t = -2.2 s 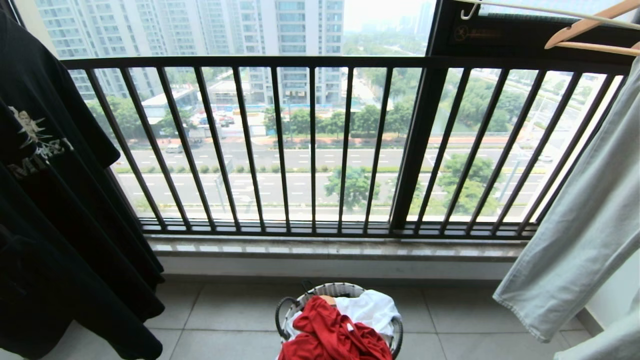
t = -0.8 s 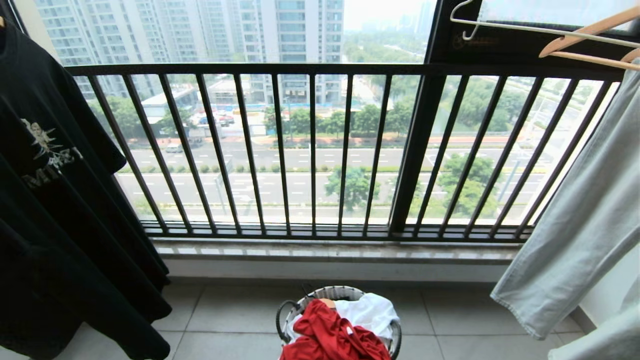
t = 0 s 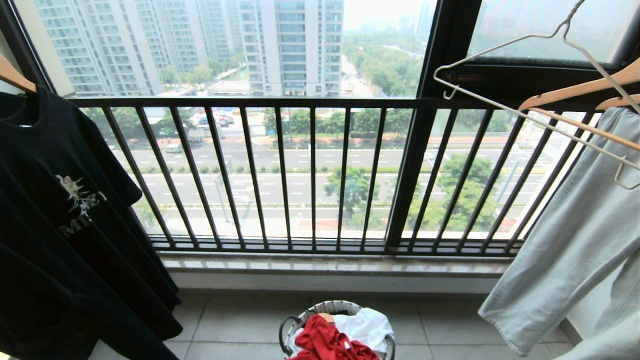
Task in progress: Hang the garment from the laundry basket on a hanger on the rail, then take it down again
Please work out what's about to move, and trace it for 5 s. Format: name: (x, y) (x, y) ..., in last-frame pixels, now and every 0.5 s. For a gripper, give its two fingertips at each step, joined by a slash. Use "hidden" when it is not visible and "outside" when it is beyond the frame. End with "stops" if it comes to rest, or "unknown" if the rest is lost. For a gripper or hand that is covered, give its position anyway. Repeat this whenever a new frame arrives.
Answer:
white wire hanger: (552, 94) (547, 110) (543, 126) (539, 134) stops
robot's right gripper: outside outside outside outside outside outside outside outside outside (571, 163)/(604, 148) (545, 181)/(579, 168)

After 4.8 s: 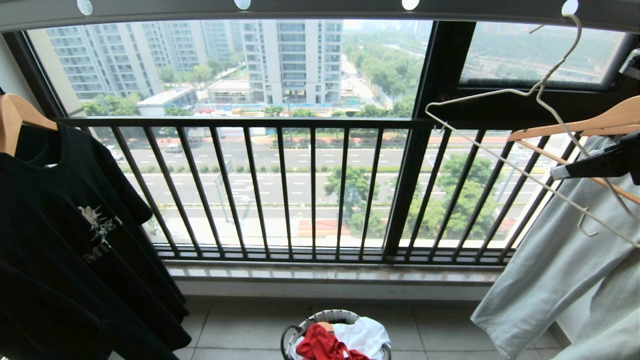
white wire hanger: (540, 133) (540, 133) (538, 133) (544, 131) (554, 131) (561, 131) (570, 129) (580, 127) (591, 125) (581, 158) (552, 226)
robot's right gripper: (553, 171)/(588, 157) (534, 185)/(570, 171) (529, 191)/(567, 176) (539, 189)/(559, 181) (546, 188)/(552, 186) (550, 187)/(555, 185) (559, 184)/(565, 181) (574, 185)/(579, 182) (597, 184)/(602, 181) (605, 222)/(607, 217) (578, 315)/(576, 307)

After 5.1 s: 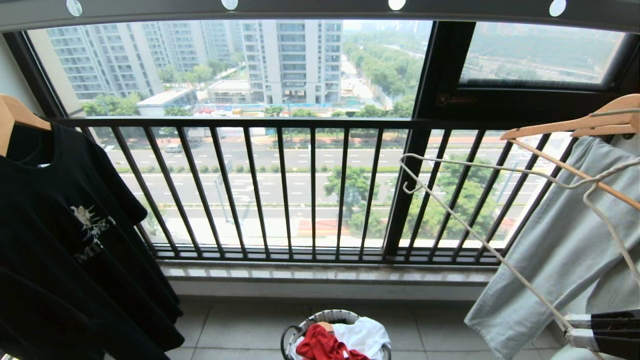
white wire hanger: (548, 235) (520, 275) (506, 271) (499, 247) (492, 222) (491, 224) (490, 227) stops
red T-shirt: (333, 352) (333, 352) (333, 351) (334, 349) (334, 347) (334, 344) (335, 340) (336, 333) (337, 326) (338, 318) (340, 310)
robot's right gripper: (574, 329)/(572, 320) outside/(540, 355) outside (527, 339)/(526, 331) (508, 294)/(506, 286) (503, 296)/(501, 288) (505, 299)/(504, 291) stops

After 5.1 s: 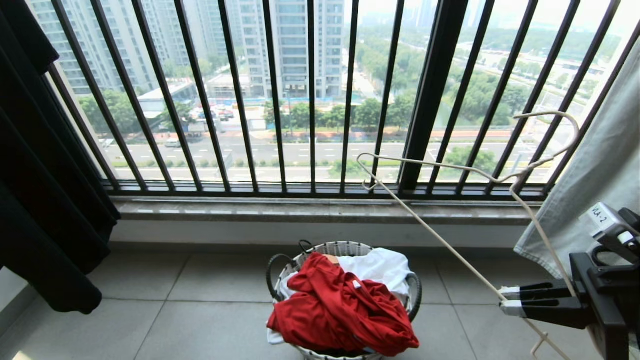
white wire hanger: (489, 231) (483, 239) (483, 236) (485, 233) (489, 228) (490, 226) (495, 223) (501, 220) (511, 211) (524, 198) (542, 183)
red T-shirt: (340, 309) (340, 309) (340, 309) (340, 309) (340, 308) (342, 302) (343, 296) (345, 289) (346, 285) stops
robot's right gripper: (505, 303)/(503, 295) (502, 310)/(500, 302) (500, 304)/(499, 297) (499, 303)/(498, 296) (498, 296)/(497, 288) (499, 295)/(499, 287) (499, 293)/(498, 286) (506, 287)/(506, 281) (505, 274)/(506, 268) (509, 261)/(510, 255) (523, 251)/(524, 245)

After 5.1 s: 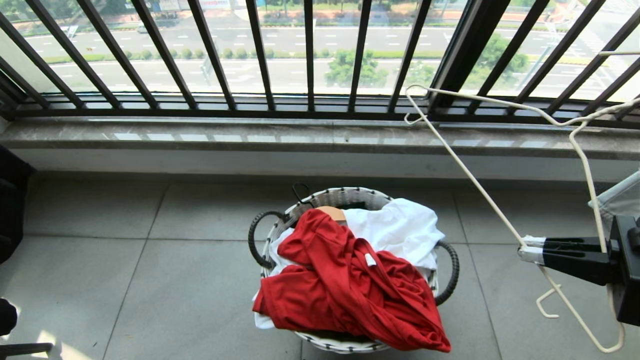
white wire hanger: (544, 181) (556, 171) (568, 160) (578, 150) (579, 148) (578, 147) (581, 146) stops
robot's left gripper: outside outside (158, 230)/(160, 230) (314, 203)/(316, 204) (359, 228)/(360, 228) (352, 230)/(370, 237) (335, 227)/(364, 245) (327, 222)/(359, 246) (322, 208)/(354, 235) (330, 213)/(345, 226) (334, 209)/(335, 210)
robot's right gripper: (525, 250)/(526, 244) (532, 243)/(533, 237) (546, 223)/(547, 218) (556, 208)/(558, 205) (554, 205)/(556, 201) (554, 203)/(556, 200) (556, 201)/(558, 198) (559, 199)/(561, 196) stops

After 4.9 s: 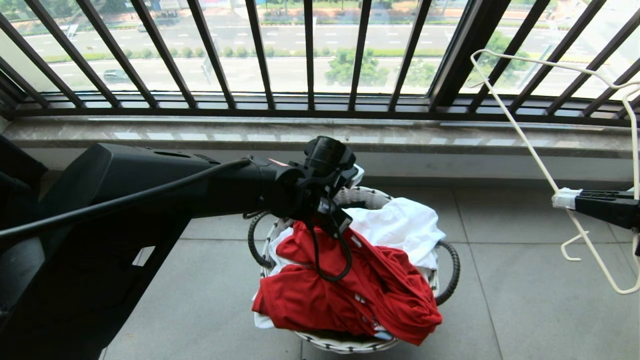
white wire hanger: (587, 143) (578, 147) (556, 173) (546, 196) (535, 219) (537, 225) (539, 230) (542, 230) (552, 212) (558, 204) (564, 187)
red T-shirt: (345, 282) (343, 273) (339, 265) (335, 259) (331, 253) (329, 247) (327, 242) (325, 237) (322, 234) (317, 232) (312, 230)
robot's left gripper: (337, 214)/(338, 215) (321, 191)/(322, 192) (287, 171)/(289, 171) (272, 160)/(274, 160) (270, 134)/(272, 134) (279, 117)/(281, 117) (277, 109)/(279, 109) (280, 106)/(283, 106) stops
robot's right gripper: (560, 197)/(563, 194) (557, 195)/(558, 193) (546, 222)/(545, 219) (553, 255)/(549, 250) (571, 334)/(562, 321) outside outside/(567, 357) outside/(570, 345) (578, 331)/(572, 316) (575, 308)/(571, 296) (571, 284)/(568, 274)

